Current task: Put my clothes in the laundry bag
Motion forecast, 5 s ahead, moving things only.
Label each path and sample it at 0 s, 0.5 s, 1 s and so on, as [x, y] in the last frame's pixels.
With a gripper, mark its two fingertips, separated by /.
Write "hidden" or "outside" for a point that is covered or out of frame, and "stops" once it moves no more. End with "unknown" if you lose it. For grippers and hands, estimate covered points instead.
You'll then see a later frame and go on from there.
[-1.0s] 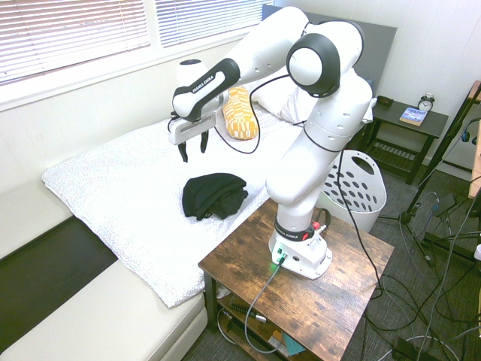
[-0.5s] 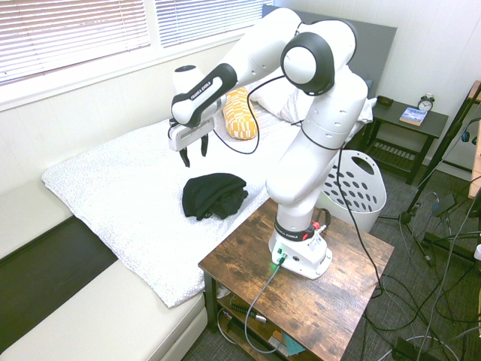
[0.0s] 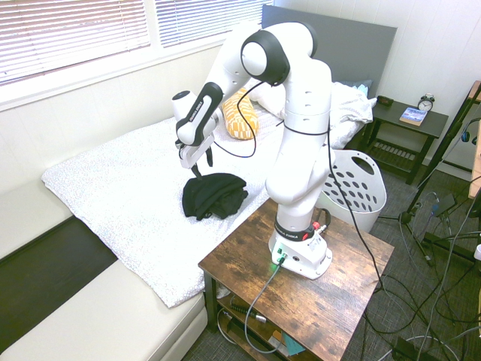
robot gripper: [201, 179]/[211, 166] [206, 182]/[215, 168] [214, 189]/[222, 176] [219, 194]/[226, 181] [220, 196]/[228, 182] [221, 198]/[230, 185] [221, 201]/[232, 188] [221, 201]/[231, 190] [223, 197]/[228, 193] [223, 196]/[226, 194] [219, 192]/[222, 191]

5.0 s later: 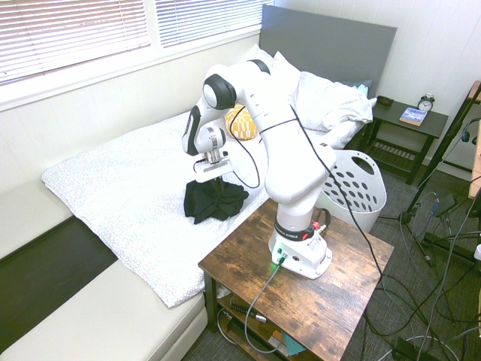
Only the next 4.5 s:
black garment: [214, 200] [213, 191] [211, 150] [265, 117] [333, 117] [358, 149] hidden hidden hidden hidden
robot gripper: [219, 192]/[222, 191] [209, 169]/[212, 169] [217, 116]/[220, 116] [272, 79]/[275, 79] [335, 78]/[338, 79] [362, 111]/[365, 112] [347, 133]/[357, 134] [329, 154]/[346, 155] [302, 146]/[320, 144] [253, 131]/[265, 125]

